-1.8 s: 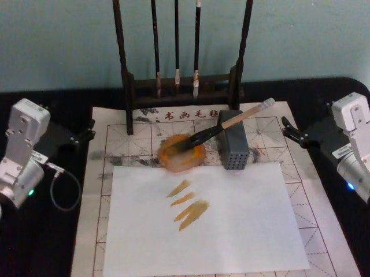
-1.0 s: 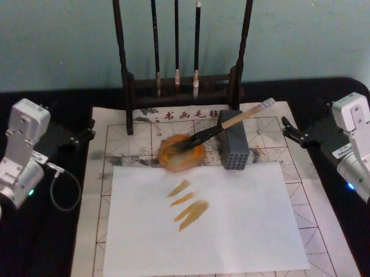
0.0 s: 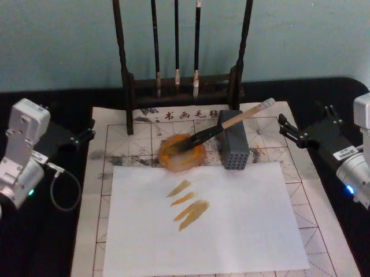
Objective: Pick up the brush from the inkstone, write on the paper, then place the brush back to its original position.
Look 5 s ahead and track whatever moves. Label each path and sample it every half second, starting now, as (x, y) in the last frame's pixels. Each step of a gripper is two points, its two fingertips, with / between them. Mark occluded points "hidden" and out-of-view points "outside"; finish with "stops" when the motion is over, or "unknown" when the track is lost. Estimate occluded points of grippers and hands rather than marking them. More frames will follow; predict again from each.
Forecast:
robot's right gripper: (282, 115)/(315, 101) (273, 116)/(302, 110) (269, 107)/(291, 110) (261, 104)/(278, 113) (258, 100)/(270, 113) (252, 99)/(262, 113) (250, 99)/(259, 113) (250, 99)/(260, 113) (250, 99)/(260, 113) (250, 100)/(259, 112) (253, 103)/(257, 109)

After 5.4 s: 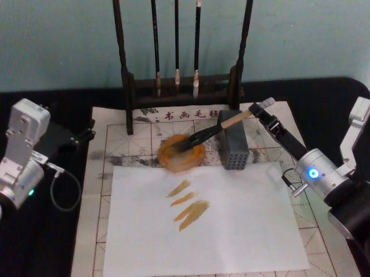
large calligraphy brush with wooden handle: (217, 128) (217, 128) (217, 125) (214, 121) (215, 132) (216, 142) (217, 152) (217, 159) (214, 163) (212, 165) (216, 164)
robot's right gripper: (255, 105)/(256, 108) (255, 105)/(256, 108) (255, 102)/(256, 105) (254, 96)/(256, 98) (251, 100)/(253, 102) (250, 108)/(252, 109) (250, 114)/(253, 114) (248, 121)/(250, 120) (244, 124)/(247, 124) (242, 126)/(244, 126) (246, 126)/(248, 126)

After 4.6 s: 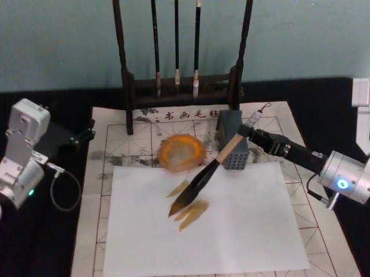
large calligraphy brush with wooden handle: (212, 166) (217, 163) (222, 160) (229, 156) (236, 149) (237, 144) (236, 138) (234, 128) (230, 125) (224, 122) (219, 123)
robot's right gripper: (242, 127)/(245, 126) (247, 126)/(249, 125) (252, 123)/(255, 123) (259, 120)/(262, 120) (267, 115)/(269, 115) (271, 107)/(274, 107) (271, 106)/(273, 106) (272, 97)/(274, 98) (266, 91)/(268, 92) (256, 93)/(259, 95) (254, 96)/(256, 98)

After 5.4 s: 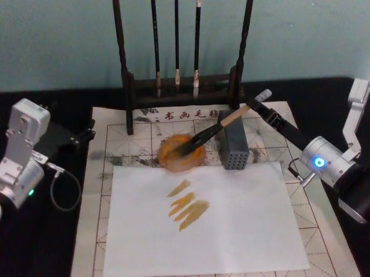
robot's right gripper: (252, 99)/(254, 101) (254, 103)/(256, 105) (255, 105)/(257, 108) (255, 105)/(257, 108) (252, 104)/(257, 108) (249, 101)/(260, 111) (250, 99)/(261, 111) (255, 109)/(272, 115) (270, 124)/(296, 120) stops

